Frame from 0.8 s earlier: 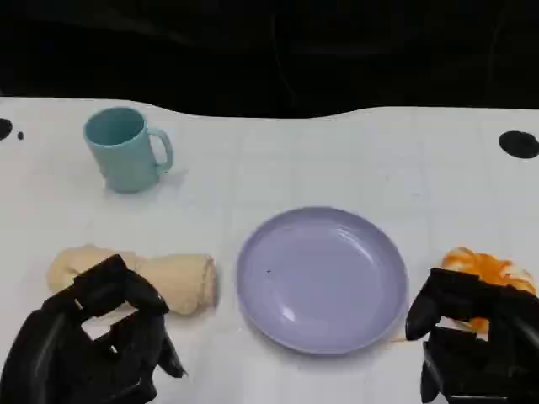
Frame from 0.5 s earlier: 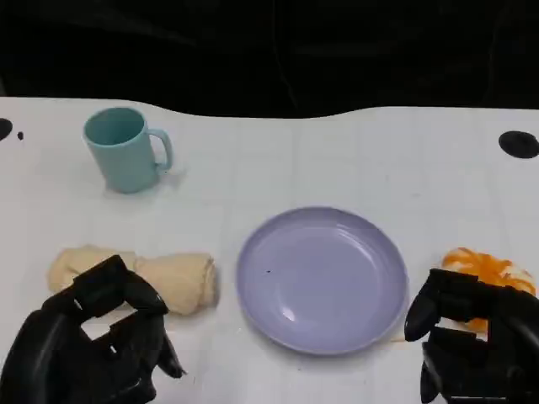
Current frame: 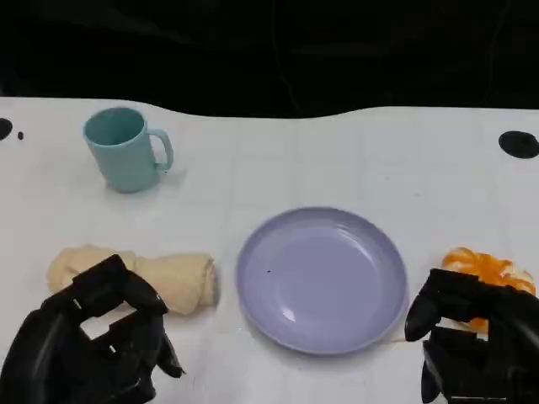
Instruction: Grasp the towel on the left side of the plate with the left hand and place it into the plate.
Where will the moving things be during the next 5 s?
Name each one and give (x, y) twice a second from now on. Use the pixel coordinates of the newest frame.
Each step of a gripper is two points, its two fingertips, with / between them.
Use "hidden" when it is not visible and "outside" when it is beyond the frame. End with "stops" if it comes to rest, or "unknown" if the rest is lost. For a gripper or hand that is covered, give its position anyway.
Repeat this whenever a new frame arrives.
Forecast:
rolled beige towel: (133, 283) (133, 283) (133, 283) (133, 283) (133, 283) (131, 285) (128, 289) (129, 279) (195, 250) (280, 249) (309, 266)
left black robot gripper: (157, 317)/(165, 310) (161, 313)/(172, 303) (161, 316)/(154, 249) (160, 317)/(149, 220) (156, 315)/(161, 226) (153, 315)/(164, 238) (149, 316)/(160, 255) (147, 307)/(161, 256) (205, 280)/(228, 226) (285, 278)/(313, 224) (308, 296)/(340, 236)
right black robot gripper: (425, 347)/(408, 338) (424, 348)/(407, 340) (417, 348)/(400, 341) (414, 349)/(397, 342) (416, 349)/(399, 342) (417, 350)/(400, 343) (417, 351)/(399, 344) (417, 352)/(399, 345) (417, 352)/(399, 345) stops

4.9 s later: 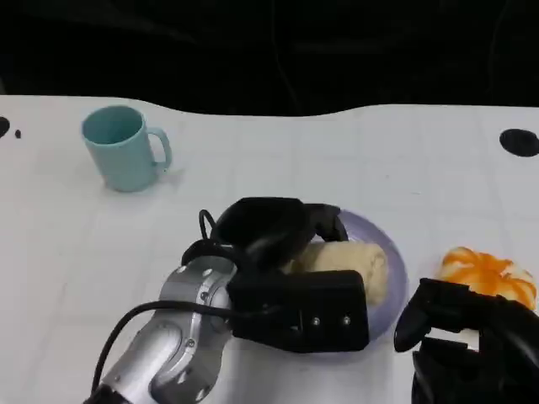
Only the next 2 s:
rolled beige towel: (308, 267) (312, 260) (315, 254) stops
left black robot gripper: (308, 296)/(341, 242) (307, 297)/(334, 212) (306, 297)/(326, 183) (229, 293)/(258, 240) (171, 315)/(196, 300)

